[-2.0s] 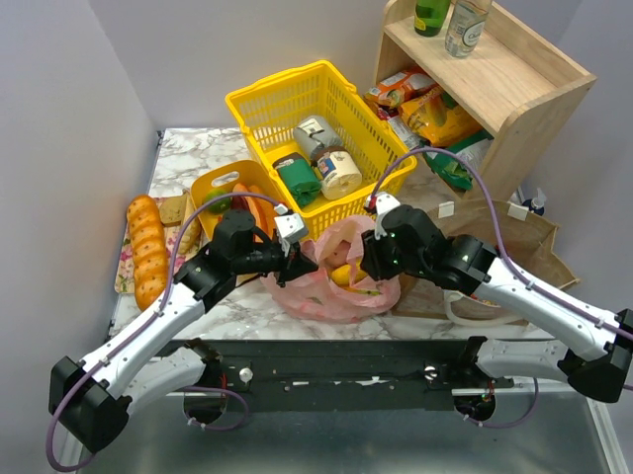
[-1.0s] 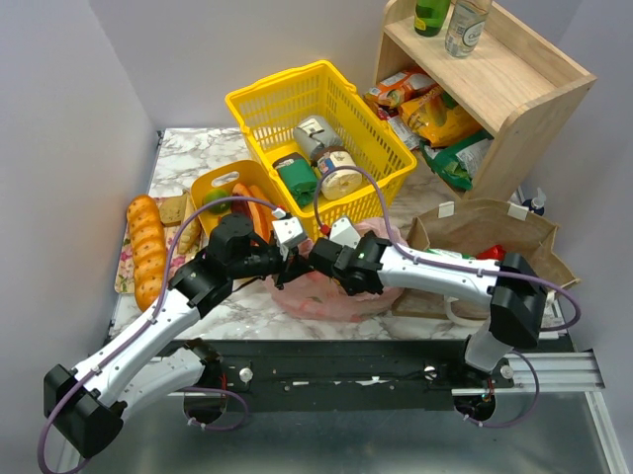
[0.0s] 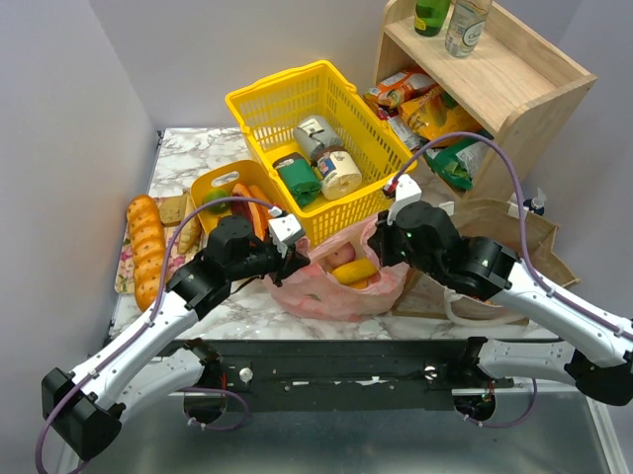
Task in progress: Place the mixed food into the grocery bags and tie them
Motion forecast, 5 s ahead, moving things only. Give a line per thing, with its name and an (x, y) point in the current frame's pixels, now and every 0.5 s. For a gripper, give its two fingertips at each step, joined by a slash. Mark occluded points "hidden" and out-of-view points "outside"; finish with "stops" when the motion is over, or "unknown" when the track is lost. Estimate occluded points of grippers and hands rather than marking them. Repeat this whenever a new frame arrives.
pink plastic bag: (338, 273) (332, 269) (328, 269) (328, 270) (327, 273) (328, 274) (327, 269) (320, 261) (328, 262) (342, 260) (321, 255)
robot's left gripper: (311, 261)/(311, 261) (301, 252)/(301, 252) (295, 249)/(295, 249) (299, 248)/(299, 248) (300, 249)/(300, 249) (300, 248)/(300, 248) (284, 237)/(284, 237) (269, 238)/(269, 238) (282, 237)/(282, 237) (302, 237)/(302, 237) (259, 220)/(259, 220)
robot's right gripper: (370, 240)/(370, 240) (361, 247)/(361, 247) (336, 262)/(336, 262) (321, 261)/(335, 248) (319, 277)/(334, 263) (317, 275)/(326, 266) (350, 240)/(350, 240) (436, 217)/(436, 217) (437, 205)/(437, 205) (404, 187)/(404, 187) (414, 193)/(414, 193)

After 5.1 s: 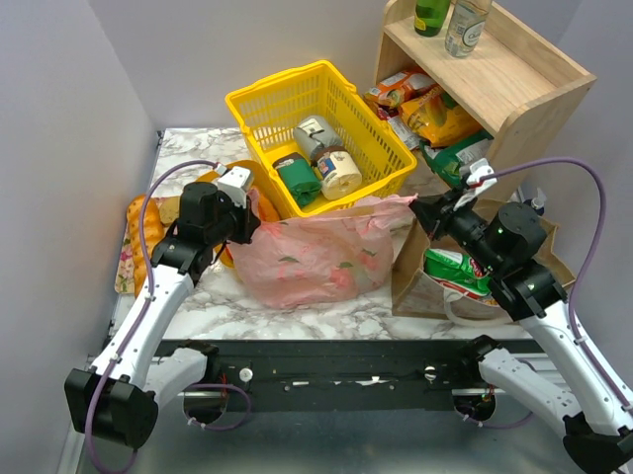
pink plastic bag: (316, 254) (316, 255) (316, 257) (316, 259) (328, 266) (340, 275) (340, 279) stops
robot's left gripper: (259, 220)/(259, 220) (261, 226)/(261, 226) (263, 226)/(263, 226) (265, 226)/(265, 226) (293, 233)/(293, 233) (352, 238)/(352, 238) (347, 254)/(347, 254) (343, 248)/(343, 248) (338, 245)/(338, 245) (340, 245)/(340, 245) (336, 250)/(336, 250)
robot's right gripper: (410, 198)/(412, 197) (383, 221)/(404, 191) (375, 232)/(385, 194) (366, 235)/(368, 197) (366, 221)/(366, 221) (338, 241)/(338, 241) (342, 255)/(350, 223) (360, 270)/(374, 240) (330, 262)/(353, 235) (327, 256)/(352, 236) (350, 243)/(350, 243)

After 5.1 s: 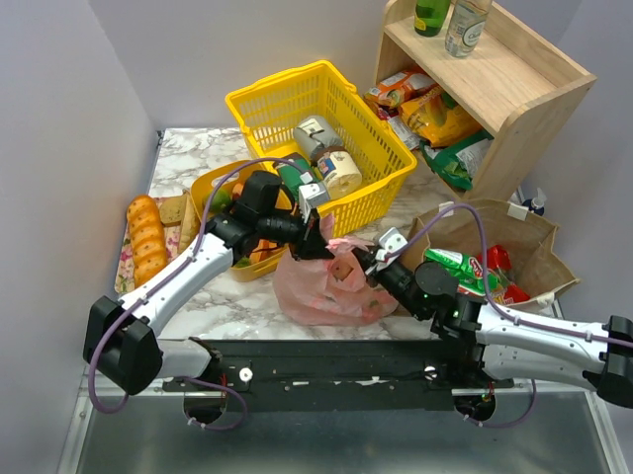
robot's left gripper: (335, 254)/(335, 254) (329, 250)/(334, 264) (321, 252)/(327, 275) (325, 254)/(329, 267) (330, 256)/(330, 256) (328, 258)/(328, 258) (330, 260)/(330, 260) (331, 262)/(331, 262) (331, 260)/(331, 261) (328, 240)/(335, 266) (331, 221)/(340, 246)
robot's right gripper: (350, 243)/(350, 243) (336, 249)/(336, 249) (336, 248)/(336, 248) (334, 249)/(334, 249) (336, 255)/(343, 245) (346, 236)/(361, 214) (318, 234)/(325, 218) (317, 224)/(317, 224) (329, 223)/(329, 223) (331, 222)/(331, 222) (336, 222)/(336, 222)

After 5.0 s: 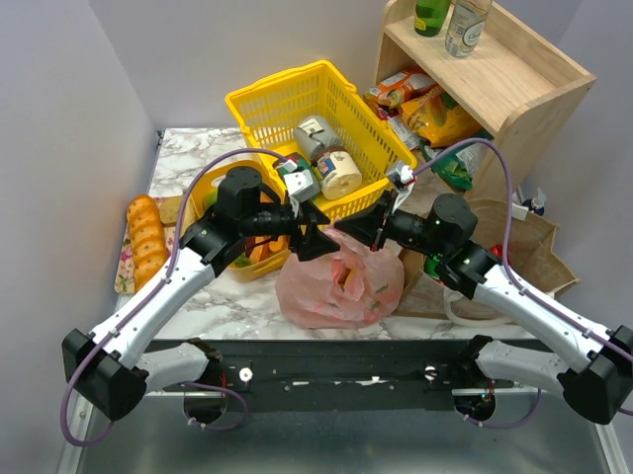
robot's left gripper: (331, 221)/(341, 246) (338, 231)/(343, 242) (342, 244)/(342, 244) (333, 256)/(333, 256) (329, 256)/(329, 256) (327, 255)/(327, 255) (329, 246)/(329, 246) (332, 249)/(332, 249) (338, 256)/(338, 256) stops
robot's right gripper: (336, 222)/(336, 222) (345, 220)/(345, 220) (346, 232)/(354, 219) (355, 261)/(359, 229) (346, 270)/(349, 240) (342, 254)/(344, 246) (360, 239)/(360, 239) (362, 252)/(379, 230) (345, 223)/(361, 199) (345, 224)/(345, 224) (341, 259)/(341, 259)

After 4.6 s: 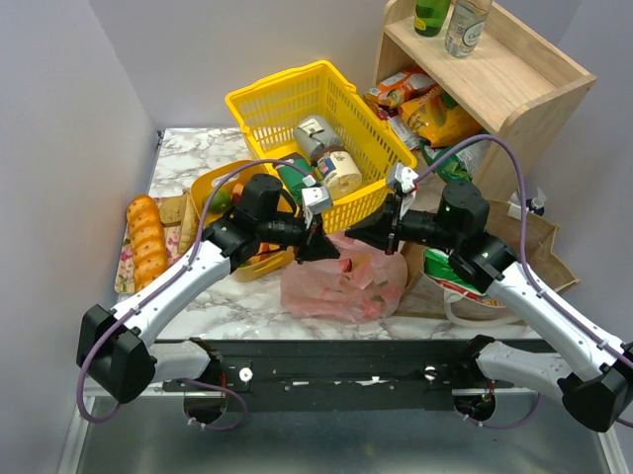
robot's left gripper: (340, 254)/(340, 254) (339, 254)/(339, 254) (337, 258)/(337, 258) (332, 265)/(332, 265) (333, 259)/(336, 266) (342, 261)/(345, 268) (348, 264)/(348, 264) (337, 259)/(337, 259) (331, 260)/(331, 260) (324, 256)/(324, 256) (323, 254)/(323, 254)
robot's right gripper: (346, 231)/(346, 231) (340, 265)/(340, 265) (341, 263)/(341, 263) (341, 266)/(341, 266) (345, 271)/(345, 271) (346, 271)/(346, 271) (349, 273)/(349, 273) (348, 282)/(357, 262) (352, 248)/(364, 218) (332, 256)/(331, 227) (331, 266)/(332, 247)

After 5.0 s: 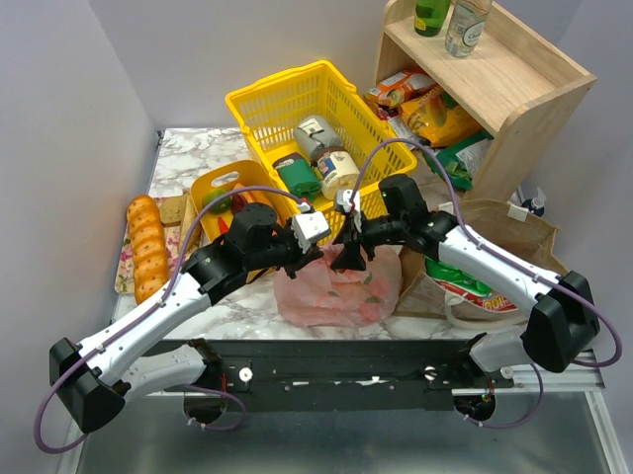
robot's left gripper: (323, 254)/(323, 254) (325, 255)/(325, 255) (329, 258)/(329, 258) (327, 241)/(327, 241) (320, 242)/(320, 242) (320, 242)/(320, 242) (325, 248)/(325, 248) (319, 240)/(319, 240) (323, 235)/(323, 235) (333, 252)/(333, 252) (321, 249)/(321, 249)
robot's right gripper: (331, 266)/(332, 247) (332, 254)/(335, 244) (340, 245)/(340, 245) (346, 240)/(346, 240) (343, 255)/(354, 233) (351, 242)/(356, 236) (357, 232)/(359, 230) (357, 238)/(357, 238) (364, 243)/(364, 243) (367, 242)/(367, 242) (363, 256)/(376, 238)

